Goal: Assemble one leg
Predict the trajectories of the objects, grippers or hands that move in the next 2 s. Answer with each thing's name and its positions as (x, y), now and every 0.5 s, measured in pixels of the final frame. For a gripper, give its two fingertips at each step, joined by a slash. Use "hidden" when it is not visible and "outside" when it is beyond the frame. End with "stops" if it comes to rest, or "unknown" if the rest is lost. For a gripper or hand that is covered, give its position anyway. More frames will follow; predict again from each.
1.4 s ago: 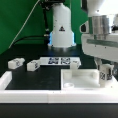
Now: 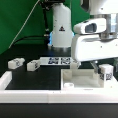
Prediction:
white table leg with markers: (106, 76) (106, 76) (101, 76) (94, 76) (93, 76)
white square tabletop: (88, 81) (88, 81) (83, 80) (77, 80) (77, 79)
robot gripper: (98, 74)/(115, 72) (99, 73)/(114, 72) (94, 72)/(108, 73) (85, 70)/(102, 75) (83, 70)/(104, 76)

